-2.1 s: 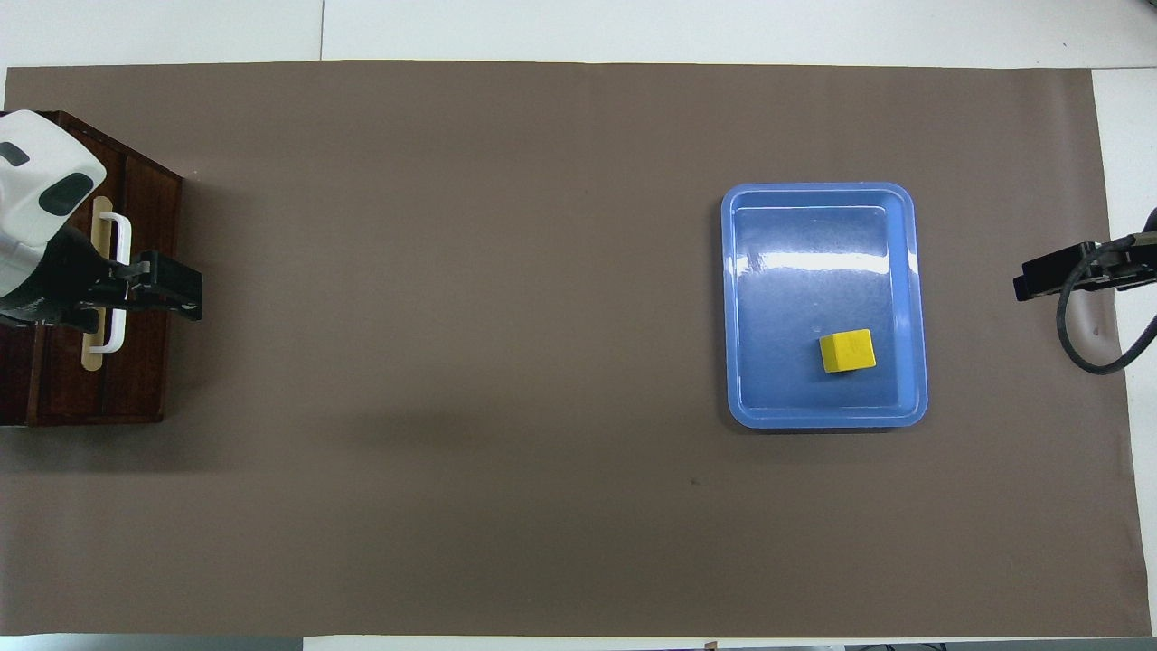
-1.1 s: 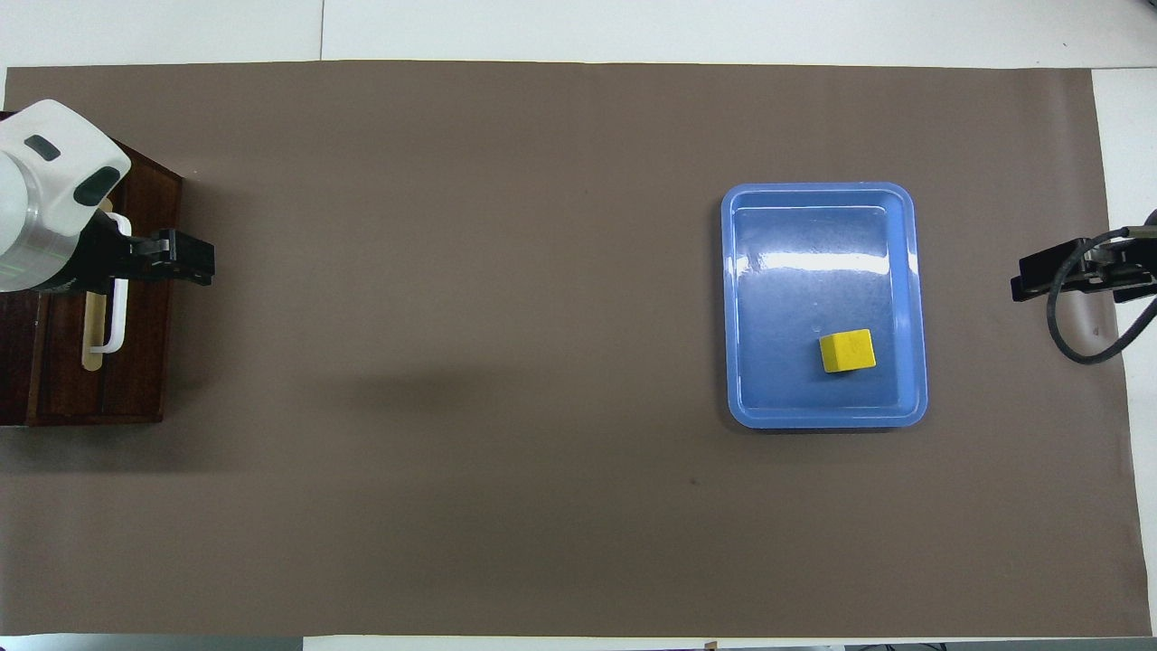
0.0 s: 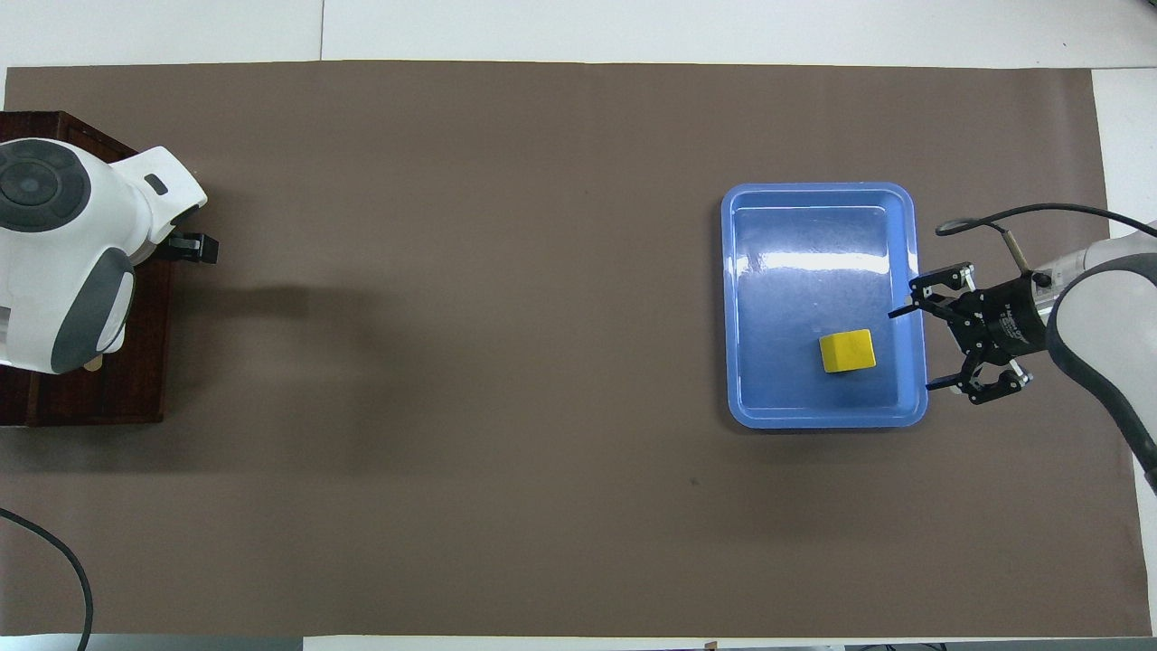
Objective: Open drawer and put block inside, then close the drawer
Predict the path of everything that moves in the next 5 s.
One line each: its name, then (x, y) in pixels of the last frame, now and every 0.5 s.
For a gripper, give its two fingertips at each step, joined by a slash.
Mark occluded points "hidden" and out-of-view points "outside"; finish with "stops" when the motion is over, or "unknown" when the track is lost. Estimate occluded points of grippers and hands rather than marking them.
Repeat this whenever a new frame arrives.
yellow block: (846, 351) (846, 351) (846, 351) (846, 351) (846, 351) (846, 351) (847, 355) (851, 349) (798, 305) (667, 257) (580, 265)
wooden drawer with white handle: (36, 278) (92, 278) (145, 278) stops
robot's left gripper: (191, 251)/(109, 241) (273, 251)/(195, 240) (334, 264)/(257, 257) (313, 235)/(223, 250) (386, 319)/(297, 379) (353, 269)/(308, 358) (406, 276)/(394, 362) (442, 298)/(437, 379) (441, 292)/(446, 373) (454, 269)/(464, 350) (525, 257)/(544, 333)
robot's right gripper: (927, 381)/(892, 316) (889, 386)/(864, 323) (891, 371)/(870, 307) (879, 376)/(859, 313) (875, 385)/(853, 323) (874, 387)/(852, 325) (872, 388)/(850, 329) (862, 378)/(848, 342) (839, 306)/(824, 266) (684, 278)/(672, 232) (588, 290)/(583, 244)

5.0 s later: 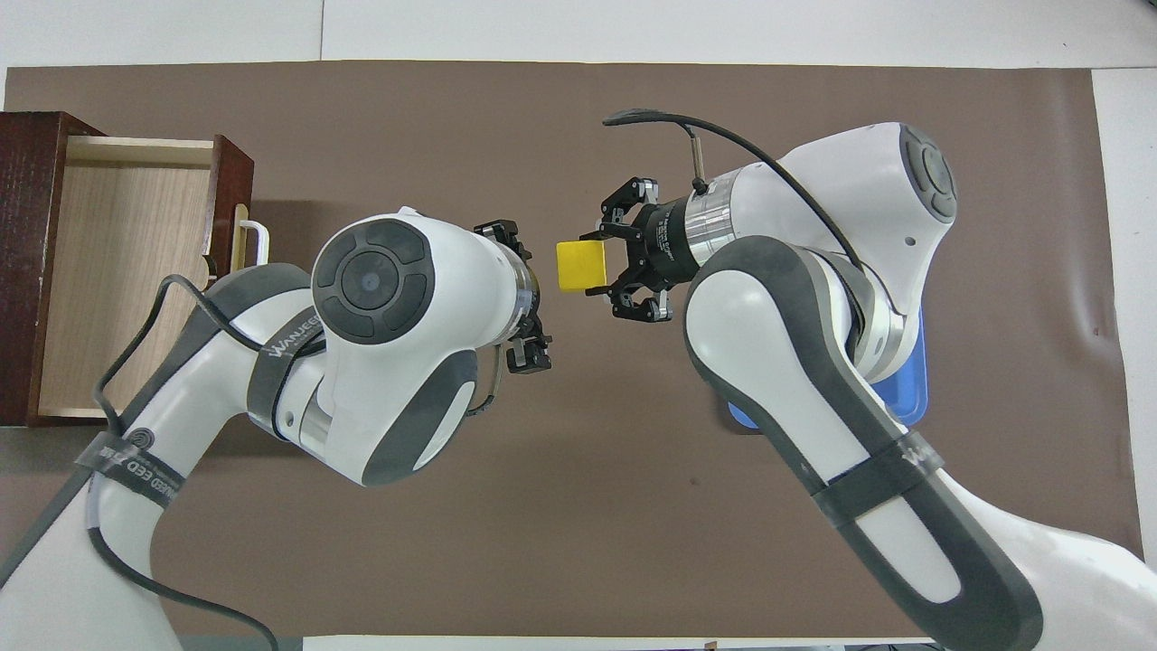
yellow block: (580, 264) (572, 274) (573, 275) (577, 273) (577, 278) (575, 281) (452, 263) (147, 256) (132, 287) (163, 309) (163, 309)
robot's left gripper: (521, 258)/(540, 334) (533, 246)/(553, 322) (535, 244)/(554, 320) (552, 248)/(568, 319) (555, 257)/(565, 303) (558, 262)/(567, 308) (451, 234)/(455, 283) (145, 229)/(140, 282) (138, 272)/(131, 318) (154, 279)/(143, 332) (145, 224)/(131, 305)
robot's right gripper: (591, 289)/(585, 242) (580, 300)/(576, 254) (581, 298)/(577, 252) (583, 297)/(579, 251) (583, 302)/(579, 256) (583, 306)/(582, 240) (588, 308)/(586, 230) (597, 301)/(596, 222) (702, 248)/(702, 164) (832, 267)/(798, 187) (978, 280)/(899, 239)

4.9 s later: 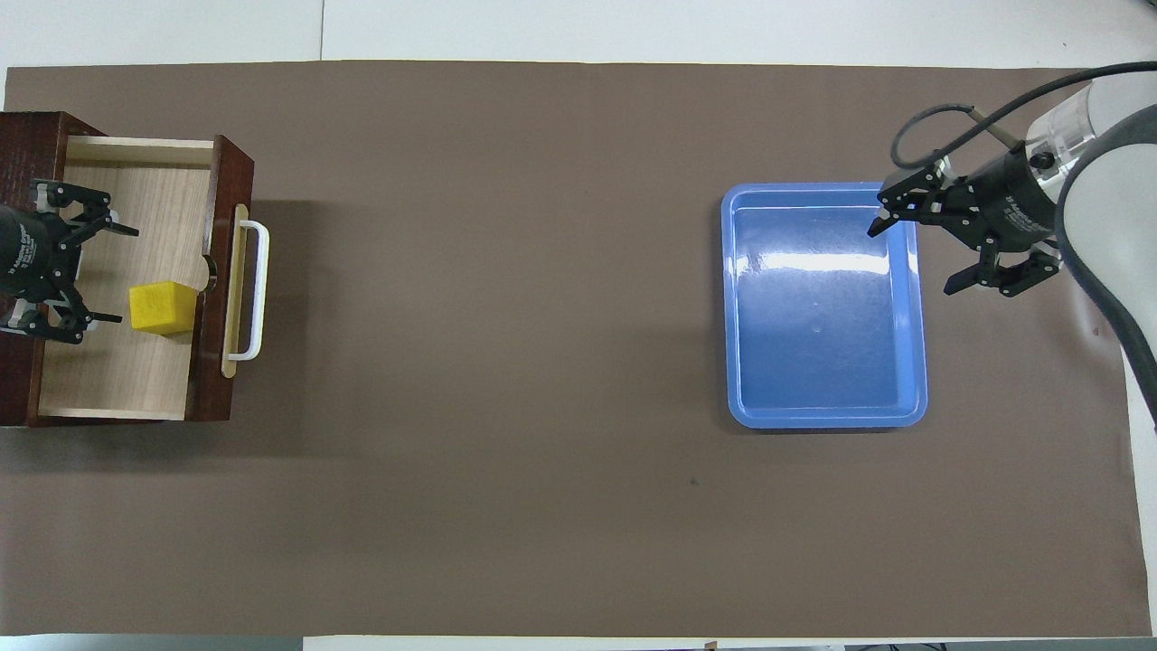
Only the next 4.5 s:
wooden drawer with white handle: (145, 278) (145, 278) (136, 278) (65, 278) (37, 278) stops
robot's left gripper: (127, 233)/(112, 313) (238, 240)/(232, 315) (224, 245)/(216, 318) (127, 237)/(121, 311) (87, 237)/(81, 311) (104, 231)/(75, 305) (165, 272)/(82, 324) (203, 318)/(108, 343) (206, 319)/(110, 332) (226, 322)/(130, 331)
robot's right gripper: (949, 283)/(878, 231) (1072, 274)/(978, 264) (1097, 301)/(999, 304) (1087, 290)/(991, 294) stops

